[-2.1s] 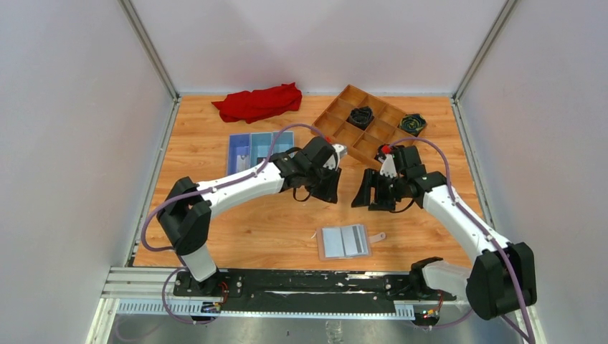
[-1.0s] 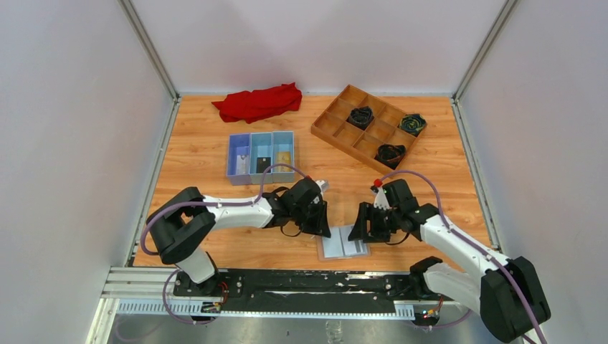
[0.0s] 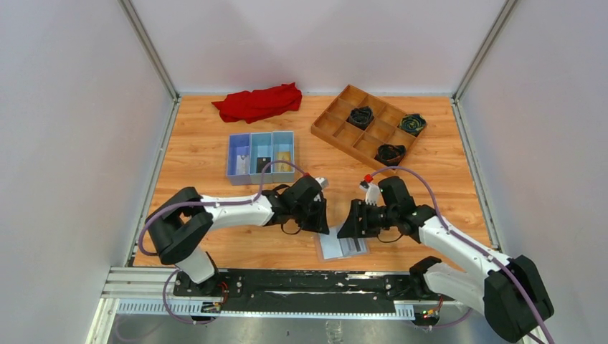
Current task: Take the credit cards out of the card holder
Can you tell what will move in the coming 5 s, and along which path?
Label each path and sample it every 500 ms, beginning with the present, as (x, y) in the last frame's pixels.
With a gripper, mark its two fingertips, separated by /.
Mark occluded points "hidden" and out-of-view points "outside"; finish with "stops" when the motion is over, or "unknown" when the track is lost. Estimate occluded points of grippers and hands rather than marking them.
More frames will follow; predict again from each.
grey card holder: (343, 242) (342, 242) (342, 242) (343, 242) (344, 242) (346, 242) (348, 242) (352, 241) stops
gold credit card: hidden hidden (332, 244) (333, 244) (333, 244) (334, 243) (337, 243) (341, 243) (343, 243) stops
robot's left gripper: (325, 231)/(329, 232) (306, 216)/(309, 216) (315, 222)/(318, 222) (320, 236)/(323, 236) (319, 239)/(322, 240) (320, 240)/(323, 240) (324, 240)/(327, 241) (328, 240)/(331, 240) stops
robot's right gripper: (337, 236)/(348, 236) (330, 246)/(340, 245) (333, 241)/(341, 240) (337, 241)/(342, 242) (338, 242)/(340, 242) (340, 239)/(343, 239) (342, 238)/(346, 238) (343, 237)/(347, 238) (347, 239)/(352, 240) stops

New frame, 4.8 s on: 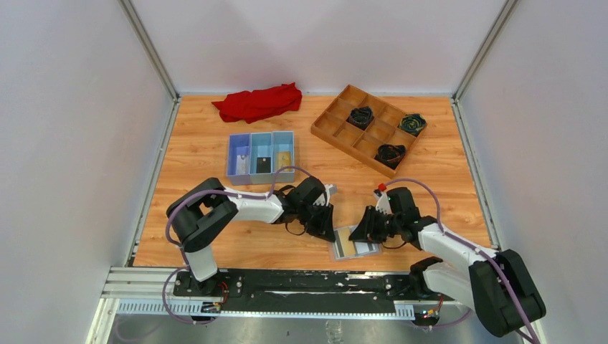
gold credit card: (346, 242) (346, 242) (348, 242) (351, 242) (355, 241) (355, 242) (354, 243) (353, 243) (353, 243) (354, 242) (354, 229)
robot's left gripper: (332, 239)/(335, 240) (333, 239)/(335, 240) (333, 240)/(336, 240) (333, 239)/(336, 240) (327, 236)/(331, 237) (327, 230)/(332, 231) (341, 234)/(346, 235) (342, 236)/(346, 237) (342, 236)/(346, 237) (342, 232)/(347, 233) (331, 217)/(340, 218)
robot's right gripper: (350, 238)/(353, 239) (350, 240)/(351, 240) (353, 239)/(353, 239) (360, 241)/(360, 241) (363, 240)/(363, 240) (363, 241)/(363, 241) (361, 240)/(361, 240) (358, 240)/(358, 241) (356, 240)/(357, 241) (357, 241)/(357, 241) (358, 229)/(358, 229)

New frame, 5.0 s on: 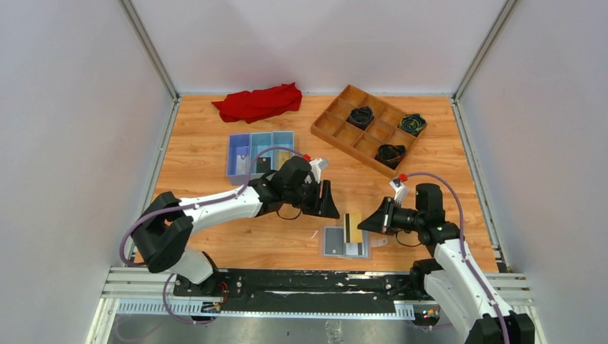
gold credit card: (353, 228) (349, 208) (345, 203) (342, 199) (322, 183) hidden hidden (283, 166) (283, 165) (284, 163) hidden
robot's left gripper: (330, 215)/(340, 217) (335, 208)/(345, 209) (340, 205)/(344, 205) (341, 201)/(341, 201) (318, 179)/(318, 179) (294, 162)/(294, 162) (283, 151)/(283, 151) (279, 153)/(279, 153) (281, 159)/(282, 159) (284, 155)/(288, 156) (297, 159)/(302, 160)
robot's right gripper: (358, 227)/(358, 227) (353, 205)/(353, 205) (349, 203)/(349, 203) (348, 206)/(349, 207) (350, 206)/(354, 208) (354, 209)/(360, 211) (355, 211)/(361, 214) (356, 215)/(362, 217) (356, 216)/(362, 219) stops

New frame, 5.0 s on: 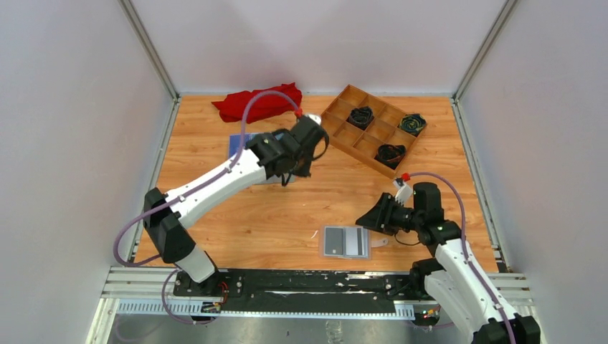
robot's left gripper: (299, 167)/(304, 168) (318, 222)/(323, 222) (337, 234)/(343, 235) (340, 237)/(346, 237) (338, 240)/(343, 239) stops
robot's right gripper: (356, 222)/(363, 225) (357, 232)/(363, 235) (357, 239)/(363, 242) stops

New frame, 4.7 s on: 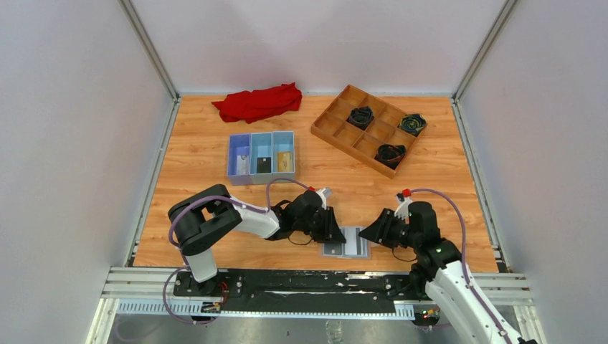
grey card holder: (347, 241) (347, 241) (347, 241) (347, 241) (346, 242) (344, 242) (341, 242) (336, 242) (332, 242) stops
robot's left gripper: (342, 242)/(345, 241) (342, 242)/(345, 241) (342, 242)/(345, 241) (342, 242)/(345, 241) (342, 242)/(345, 241) (341, 242)/(345, 242) (340, 243)/(342, 243) (338, 242)/(338, 242) (331, 242)/(331, 242) stops
robot's right gripper: (359, 234)/(365, 236) (355, 239)/(361, 241) (356, 238)/(362, 240) (356, 239)/(362, 241) (356, 240)/(362, 242) (352, 241)/(358, 242) (348, 241)/(354, 242) (348, 241)/(353, 242) (348, 242)/(353, 244) (347, 243)/(352, 245) (347, 236)/(353, 237)

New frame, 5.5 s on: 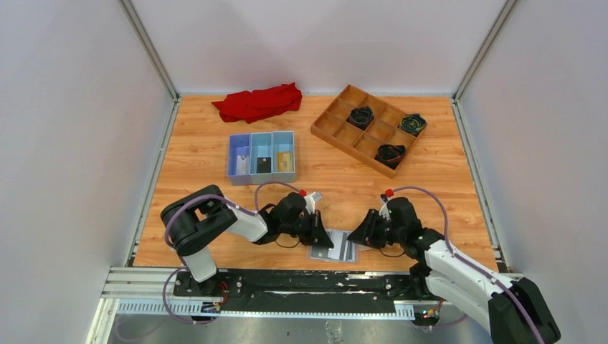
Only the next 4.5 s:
grey card holder: (333, 245) (330, 246) (327, 247) (327, 247) (325, 247) stops
robot's left gripper: (333, 246)/(333, 246) (328, 247)/(328, 247) (327, 247)/(327, 247) (327, 248)/(328, 248) (325, 249)/(325, 249) (316, 245)/(316, 245) stops
robot's right gripper: (349, 238)/(354, 240) (355, 240)/(360, 242) (356, 240)/(360, 242) (356, 240)/(360, 242) (355, 240)/(359, 242) (358, 243)/(363, 245) (341, 245)/(347, 246) (350, 239)/(359, 241) (354, 249)/(355, 250) (357, 249)/(357, 249)

